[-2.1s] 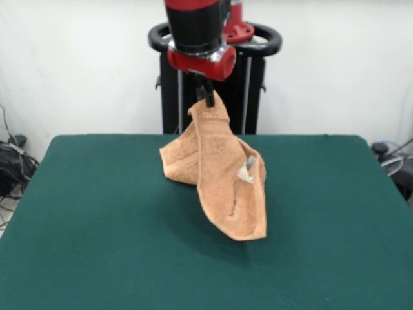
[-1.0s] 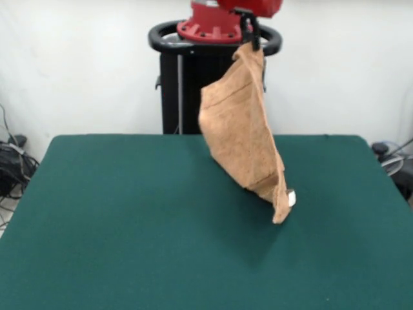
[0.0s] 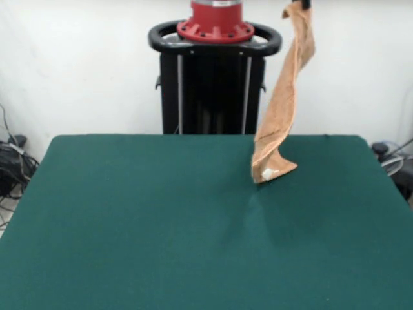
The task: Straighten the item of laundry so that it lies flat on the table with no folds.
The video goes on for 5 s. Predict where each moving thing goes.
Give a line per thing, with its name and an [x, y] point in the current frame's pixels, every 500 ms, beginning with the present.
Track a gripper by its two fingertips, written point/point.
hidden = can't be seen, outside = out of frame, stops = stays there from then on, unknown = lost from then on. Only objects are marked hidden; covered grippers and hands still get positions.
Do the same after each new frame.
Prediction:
peach towel: [282, 103] [299, 76] [340, 87] [360, 98] [349, 102] [309, 110] [268, 120] [254, 130] [247, 139] [233, 144] [230, 149]
gripper: [303, 5]/[303, 5] outside outside outside outside outside [277, 5]/[277, 5] [257, 15]/[257, 15] [253, 15]/[253, 15] [243, 3]/[243, 3] outside

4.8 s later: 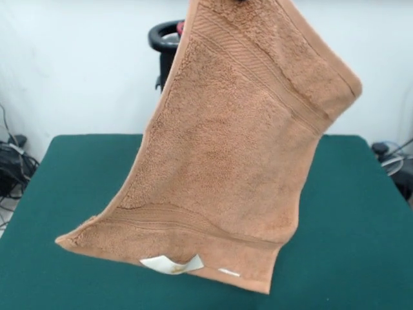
peach towel: [223, 147] [236, 154] [231, 187] [222, 212] [216, 218] [217, 224] [226, 227] [243, 220] [248, 212] [249, 205] [262, 200]
gripper: outside [254, 5]/[254, 5] [262, 50]/[262, 50] [251, 98]/[251, 98] [244, 119]/[244, 119] [256, 131]/[256, 131] [282, 140]/[282, 140] [299, 134]/[299, 134] [287, 115]/[287, 115] [271, 105]/[271, 105] [302, 106]/[302, 106]

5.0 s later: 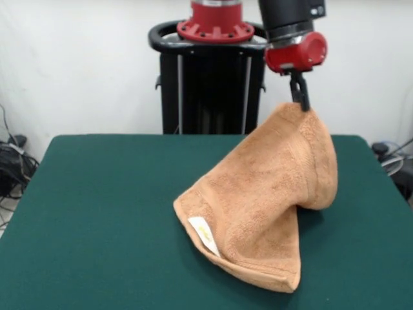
peach towel: [263, 200] [263, 202] [262, 226] stops
gripper: [303, 106]/[303, 106] [293, 113]/[292, 113] [292, 115]/[277, 113] [296, 114]/[280, 111] [271, 126]/[257, 119] [251, 151]/[237, 144] [220, 158]/[208, 151] [194, 175]/[182, 167] [196, 205]/[183, 196] [196, 228]/[182, 218] [194, 234]/[180, 224]

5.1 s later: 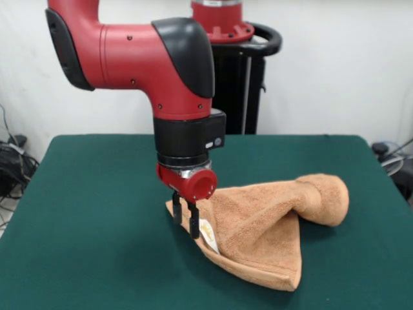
gripper: [193, 234]/[180, 224] [199, 239]/[185, 229] [203, 243]/[191, 232] [159, 249]/[145, 240] [137, 258]/[112, 259] [159, 269]/[134, 281] [195, 254]/[170, 267] [226, 237]/[201, 251] [247, 253]/[223, 266] [247, 259]/[224, 272] [246, 260]/[223, 272]

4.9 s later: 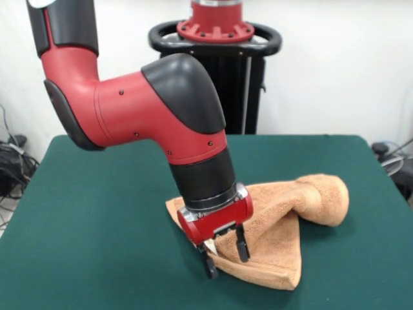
peach towel: [262, 226] [261, 227] [261, 229] [254, 229] [246, 232] [238, 235] [229, 237] [224, 237] stops
gripper: [247, 259]/[224, 272] [234, 271]/[234, 271] [236, 274]/[236, 274] [214, 277]/[214, 277] [190, 278]/[190, 278] [176, 280]/[176, 280] [157, 276]/[157, 276] [144, 272]/[144, 272] [142, 272]/[142, 272] [143, 273]/[143, 273] [149, 272]/[147, 273]

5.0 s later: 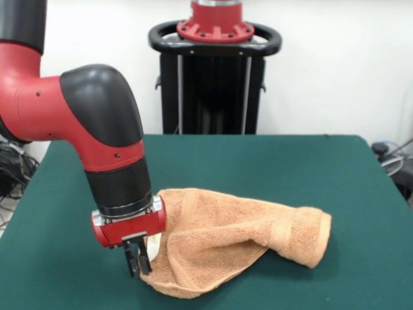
gripper: [153, 271]/[144, 274] [163, 268]/[136, 277] [160, 252]/[132, 260] [159, 220]/[133, 228] [175, 224]/[151, 230] [204, 223]/[179, 228] [190, 205]/[166, 208] [182, 197]/[159, 199] [188, 209]/[166, 211] [193, 213]/[172, 215] [192, 215]/[170, 217]

